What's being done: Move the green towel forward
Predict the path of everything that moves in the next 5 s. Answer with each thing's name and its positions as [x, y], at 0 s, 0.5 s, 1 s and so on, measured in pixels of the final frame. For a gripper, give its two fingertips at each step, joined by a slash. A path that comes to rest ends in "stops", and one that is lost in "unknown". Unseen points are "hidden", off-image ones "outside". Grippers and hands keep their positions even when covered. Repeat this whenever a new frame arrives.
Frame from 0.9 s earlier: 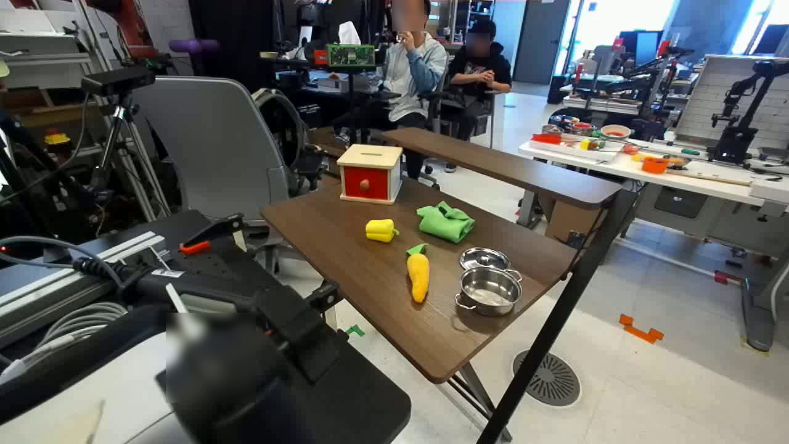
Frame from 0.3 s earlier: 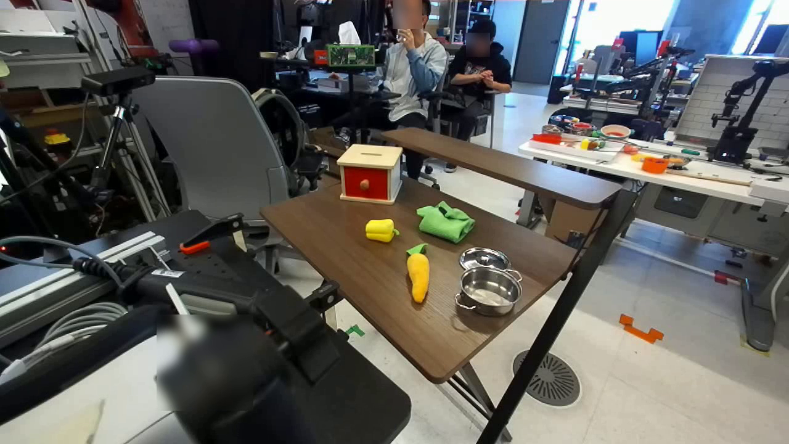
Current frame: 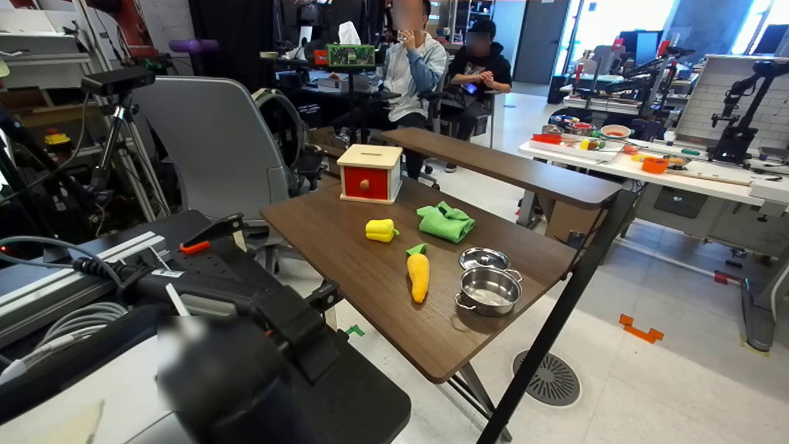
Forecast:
green towel: [445, 222] [445, 222] [445, 222] [445, 222] [445, 222] [445, 222] [445, 223] [435, 226] [426, 228] [409, 230] [382, 233]
yellow toy bell pepper: [381, 229] [381, 229] [381, 229] [381, 229] [381, 229] [381, 229] [381, 229] [380, 229] [379, 229] [369, 230] [343, 232]
gripper: outside outside [329, 77]/[295, 68] [373, 144]/[346, 123] [428, 193]/[409, 167] [450, 210]/[436, 186] [448, 223]/[438, 199] [449, 237]/[439, 214] [436, 245]/[426, 223] [415, 252]/[403, 232] [384, 252]/[371, 234]

